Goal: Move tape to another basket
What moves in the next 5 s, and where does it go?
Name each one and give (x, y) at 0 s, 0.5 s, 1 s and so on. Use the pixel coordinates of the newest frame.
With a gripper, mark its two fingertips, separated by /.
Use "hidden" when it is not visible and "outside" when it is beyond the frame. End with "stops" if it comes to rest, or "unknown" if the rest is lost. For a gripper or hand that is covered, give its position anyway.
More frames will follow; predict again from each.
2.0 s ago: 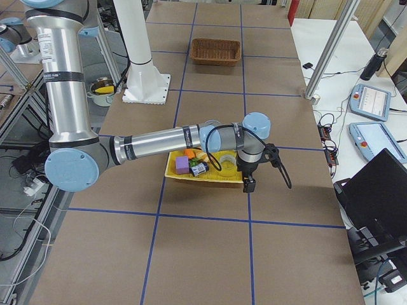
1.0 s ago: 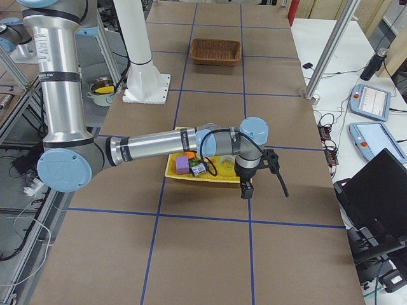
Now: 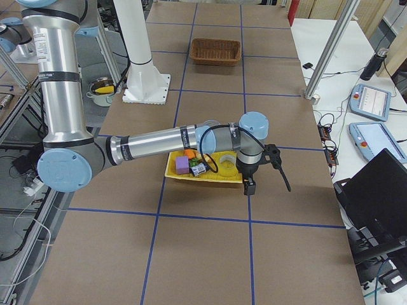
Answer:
robot's right gripper: (241, 173)/(247, 193) (254, 154)/(263, 172) (251, 139)/(260, 155) (242, 142)/(252, 157) (238, 152)/(249, 166) (232, 156)/(243, 170) (229, 161)/(239, 175) (227, 163)/(237, 177) (227, 166)/(235, 176) (232, 166)/(235, 169) (239, 145)/(241, 148)

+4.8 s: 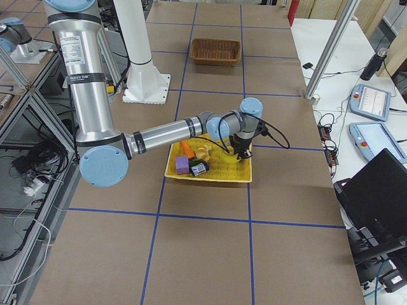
yellow tape roll: (231, 152) hidden hidden (237, 63) (231, 56) (220, 43) (211, 33) (208, 34) (205, 35) stops
robot's left gripper: outside outside outside (237, 6)/(239, 4) (234, 13)/(238, 4) (225, 21)/(230, 7) (216, 27)/(221, 11) (209, 31)/(214, 14) (206, 34)/(212, 17) (206, 34)/(211, 19) (206, 33)/(210, 23)
robot's right gripper: (235, 155)/(238, 158) (245, 127)/(247, 131) (248, 101)/(249, 105) (241, 83)/(242, 87) (228, 66)/(229, 70) (218, 48)/(218, 52) (212, 42)/(212, 46) (209, 43)/(209, 48) (204, 44)/(204, 48) stops

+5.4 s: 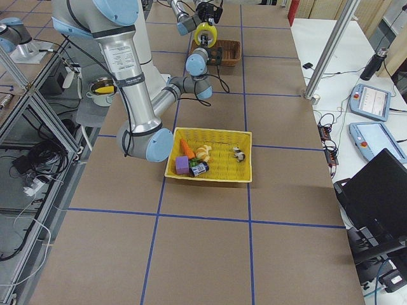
yellow tape roll: (205, 34) (212, 37) (219, 39) (222, 40) (220, 40) (217, 39) (217, 43) (216, 52) (217, 55) stops
robot's left gripper: (207, 30)/(208, 27) (207, 29)/(208, 26) (219, 37)/(220, 35) (223, 40)/(223, 39) (221, 43)/(221, 43) (216, 41)/(216, 42) (215, 46)/(215, 47) (218, 48)/(218, 50) (219, 39)/(217, 44) (221, 17)/(218, 23) outside/(223, 2)
robot's right gripper: (206, 39)/(206, 52) (216, 45)/(215, 63) (242, 70)/(242, 88) (265, 94)/(268, 111) (257, 118)/(264, 131) (245, 125)/(253, 138) (243, 125)/(251, 138) (241, 124)/(248, 137) (243, 125)/(250, 140) (241, 140)/(249, 157) (235, 154)/(242, 173)

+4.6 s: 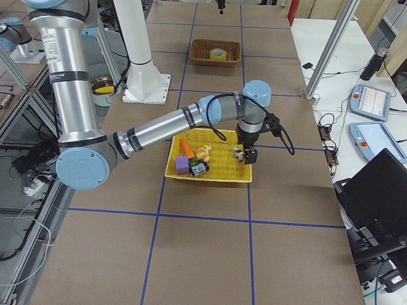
robot's left gripper: (222, 10)/(220, 16) outside/(222, 0) outside outside outside outside outside/(223, 4) (228, 18)/(223, 24) (228, 36)/(225, 41) (230, 28)/(226, 32) (234, 8)/(230, 13)
robot's right gripper: (240, 144)/(247, 162) (235, 158)/(240, 177) (233, 164)/(237, 184) (229, 171)/(232, 192) (226, 177)/(230, 199) (227, 177)/(230, 198) (228, 177)/(231, 198) (233, 173)/(236, 193) (236, 167)/(239, 187) (232, 156)/(234, 176) (232, 159)/(234, 179)

